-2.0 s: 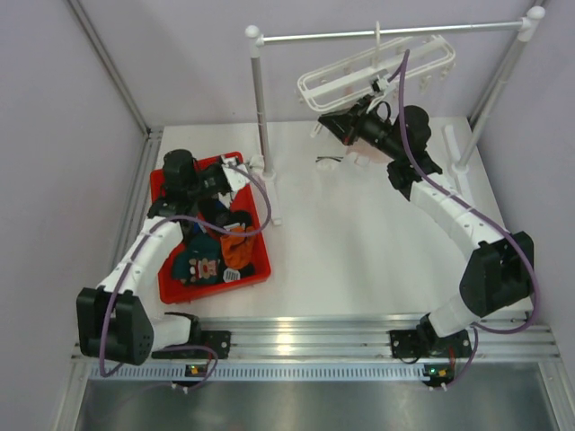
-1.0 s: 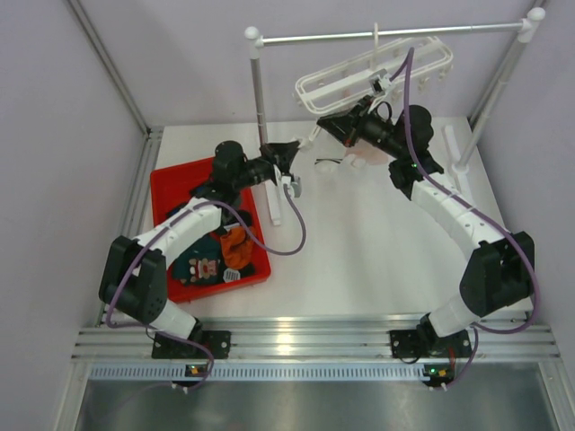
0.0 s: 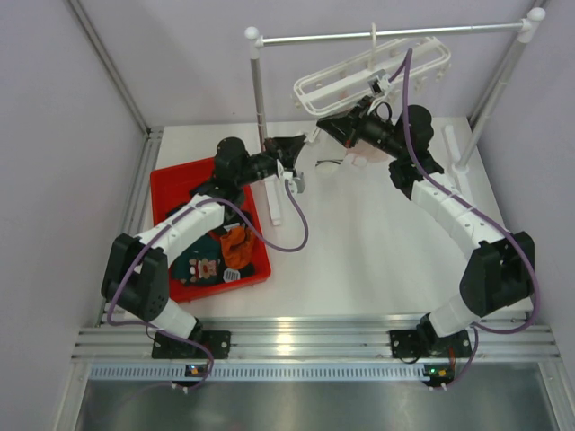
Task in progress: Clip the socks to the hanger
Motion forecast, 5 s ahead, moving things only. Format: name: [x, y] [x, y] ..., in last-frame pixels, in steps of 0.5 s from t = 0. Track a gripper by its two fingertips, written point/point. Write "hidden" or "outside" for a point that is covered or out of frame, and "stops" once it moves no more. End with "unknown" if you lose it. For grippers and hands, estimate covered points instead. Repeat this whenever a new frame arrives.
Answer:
white clip hanger: [372, 76] [370, 76] [367, 76] [367, 76] [370, 75] [371, 74] [368, 76] [368, 77] [372, 65] [376, 59] [406, 56]
white sock with black stripes: [294, 159] [299, 158] [316, 153] [307, 148] [308, 142] [309, 147] [312, 151] [322, 155] [321, 167] [346, 155] [379, 152]
white sock with black stripes: [330, 152] [330, 151] [335, 148] [326, 145] [323, 140] [333, 134] [332, 143] [335, 155] [340, 162] [356, 148] [387, 152]
pink socks: [365, 139] [363, 138] [358, 133] [356, 135] [351, 132] [363, 132] [356, 135] [358, 137] [361, 139] [365, 129] [382, 129]
robot's left gripper: [305, 138]/[305, 139] [308, 137]/[309, 139] [305, 132]/[309, 149] [287, 123]/[297, 139] [299, 114]/[307, 125] [340, 136]/[344, 148] [311, 110]/[325, 126] [266, 102]/[284, 107] [256, 107]/[275, 111] [273, 109]/[289, 114] [323, 132]/[334, 148]
robot's right gripper: [319, 121]/[319, 120] [316, 124]/[322, 118] [331, 117]/[339, 111] [364, 106]/[374, 102] [369, 106]/[380, 102] [376, 107]/[396, 102] [363, 117]/[380, 108] [324, 103]/[344, 82] [297, 136]/[310, 115] [346, 123]/[353, 113] [373, 120]/[382, 111]

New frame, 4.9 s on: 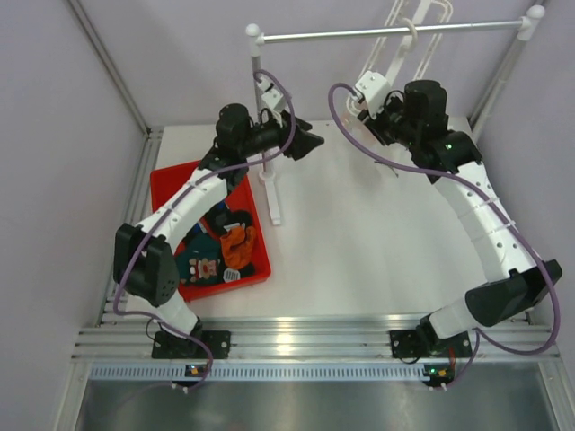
white clip hanger: [401, 52] [423, 69] [421, 66] [421, 65] [386, 56] [358, 62] [352, 66] [354, 69] [352, 70] stops
white sock with black stripes: [380, 148] [373, 162] [370, 154] [384, 161] [365, 159] [358, 151] [363, 144] [366, 161] [371, 154] stops
white sock with black stripes: [387, 148] [387, 159] [389, 146] [397, 154] [375, 146] [365, 141] [370, 138] [382, 137] [380, 143] stops
pink socks: [374, 125] [407, 141] [398, 130] [408, 136] [364, 118] [345, 121] [352, 118] [355, 123] [357, 120] [357, 122] [355, 117]
robot's left gripper: [312, 126]/[323, 139] [337, 132]/[350, 148] [353, 106]/[368, 124] [359, 113]/[360, 114] [338, 109]/[340, 112] [340, 126]/[342, 130] [345, 126]/[346, 130] [349, 128]/[351, 133] stops
robot's right gripper: [371, 122]/[380, 112] [378, 118]/[388, 108] [379, 119]/[389, 108] [385, 119]/[395, 109] [374, 120]/[383, 110] [381, 111]/[400, 95] [391, 105]/[403, 96] [364, 134]/[376, 128] [349, 131]/[364, 124] [344, 127]/[357, 122] [351, 125]/[351, 125]

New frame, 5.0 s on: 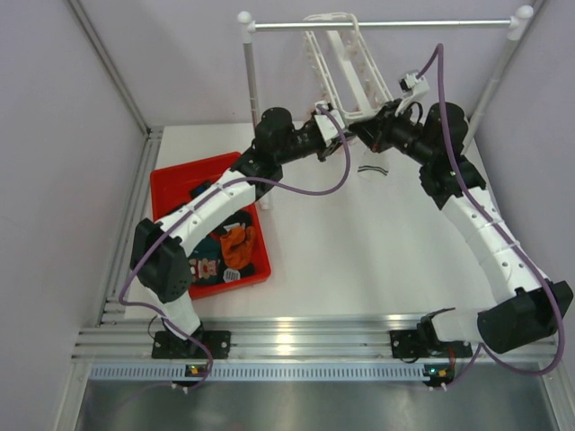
pink socks: [355, 117] [354, 117] [353, 116] [352, 116] [350, 116] [334, 120] [332, 121] stops
black sock with blue patch: [222, 207] [222, 207] [222, 207] [222, 207] [222, 207] [222, 207] [222, 207] [222, 206] [224, 204] [224, 201] [218, 171]
robot's left gripper: [352, 129]/[354, 135] [352, 129]/[355, 134] [352, 128]/[355, 133] [353, 130]/[355, 135] [350, 127]/[356, 139] [277, 134]/[289, 147] [197, 174]/[212, 174] [196, 203]/[211, 197] [203, 198]/[218, 192] [210, 185]/[210, 185] [209, 154]/[209, 154]
robot's right gripper: [351, 125]/[351, 125] [352, 123]/[352, 123] [349, 123]/[354, 122] [346, 126]/[352, 124] [353, 121]/[353, 121] [358, 117]/[359, 117] stops

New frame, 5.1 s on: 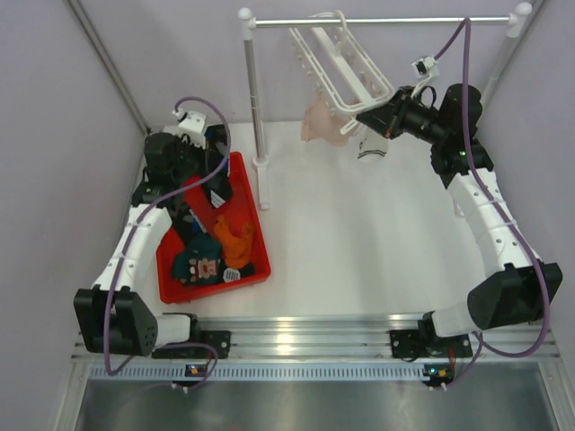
white clip hanger: [341, 68] [340, 68] [339, 68] [338, 68] [338, 68] [338, 68] [337, 68] [334, 68] [331, 67] [328, 68] [325, 69]
white sock with black stripes: [370, 144] [373, 142] [371, 146] [370, 146] [371, 145] [368, 145] [371, 142] [374, 138] [378, 134] stops
white sock with black stripes: [377, 139] [377, 139] [377, 140] [377, 140] [376, 140] [376, 140] [377, 139] [380, 135] [382, 131] [382, 128] [379, 126]
black sock with blue patch: [217, 167] [268, 169] [292, 176] [318, 171] [318, 165] [329, 160] [325, 158] [331, 160] [339, 162] [343, 164] [345, 165]
robot's left gripper: [213, 153]/[213, 153] [270, 152]/[270, 152] [308, 165]/[308, 165] [317, 159]/[317, 159] [321, 153]/[321, 153] [325, 147]/[325, 147] [330, 144]/[330, 144] [336, 143]/[336, 143] [335, 143]/[337, 159] [319, 108]/[333, 126] [330, 102]/[343, 116]
robot's right gripper: [359, 115]/[359, 115] [358, 114]/[358, 114] [357, 115]/[358, 115] [357, 116]/[357, 115] [356, 116]/[357, 116] [356, 117]/[356, 117] [357, 114]/[357, 114] [352, 118]/[362, 113] [361, 111]/[368, 108] [367, 106]/[374, 105] [368, 105]/[375, 103]

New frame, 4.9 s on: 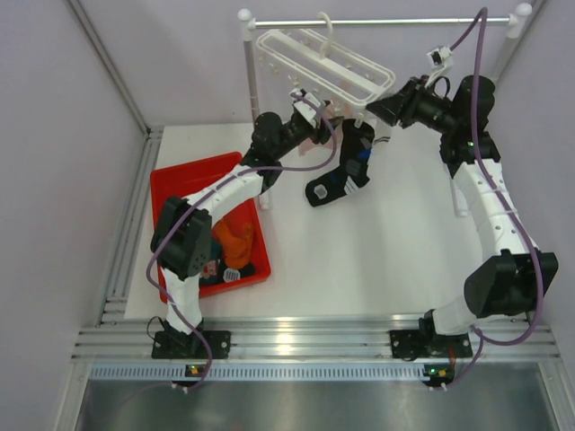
white clip hanger: [325, 68] [323, 71] [320, 74] [330, 75] [336, 75] [330, 72] stops
white sock with black stripes: [376, 132] [371, 132] [367, 131] [389, 139] [394, 144] [387, 132] [381, 125] [381, 122] [380, 119] [377, 115] [373, 113]
white sock with black stripes: [380, 126] [375, 127] [369, 127] [391, 131] [397, 137] [391, 127] [386, 123] hidden hidden hidden hidden
pink socks: [325, 122] [320, 127] [315, 133] [329, 128] [330, 130] [326, 129] [326, 130] [325, 129] [328, 130] [325, 126] [331, 125]
black sock with blue patch: [345, 165] [345, 167] [346, 168] [347, 169] [347, 171] [350, 167] [352, 165] [356, 164] [358, 163] [367, 163] [367, 157]
robot's left gripper: [329, 103]/[342, 116] [340, 110]/[343, 113] [341, 116]/[343, 121] [349, 114]/[350, 119] [353, 114]/[355, 119] [350, 116]/[352, 122] [349, 112]/[351, 118] [350, 111]/[351, 116] [350, 113]/[352, 118] [351, 111]/[354, 121] [313, 147]/[320, 163]
robot's right gripper: [368, 105]/[375, 103] [369, 103]/[375, 101] [376, 95]/[387, 93] [387, 91]/[393, 89] [352, 128]/[356, 127] [348, 123]/[360, 121] [348, 115]/[361, 113] [349, 107]/[361, 107] [350, 108]/[358, 108] [358, 103]/[359, 103] [362, 99]/[362, 99]

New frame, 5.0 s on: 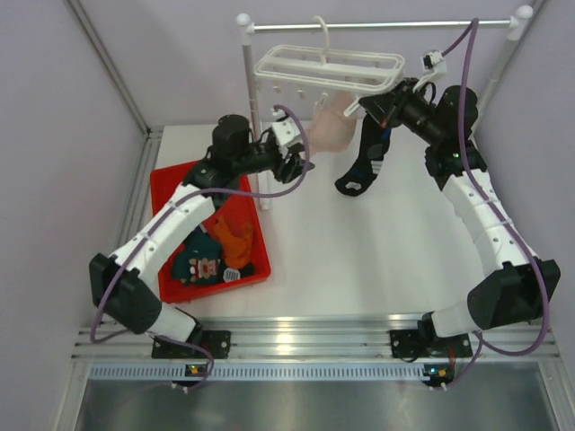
black sock with blue patch: [209, 243] [209, 243] [209, 243] [215, 237] [210, 192] [235, 180] [291, 176] [319, 179] [328, 159] [332, 148] [335, 139]
orange sock: [234, 243] [234, 243] [234, 243] [234, 237] [228, 193] [233, 192] [233, 198] [230, 190] stops
dark green sock with bear: [198, 262] [198, 262] [198, 262] [199, 252] [184, 221] [191, 221] [195, 220] [189, 218] stops
robot's left gripper: [305, 149]/[313, 165] [192, 193]/[206, 192] [182, 223]/[196, 217] [199, 206]/[199, 206] [191, 164]/[191, 164] [215, 147]/[215, 147] [283, 144]/[283, 144] [326, 158]/[326, 158] [330, 141]/[330, 141] [333, 129]/[333, 129] [337, 121]/[337, 121]

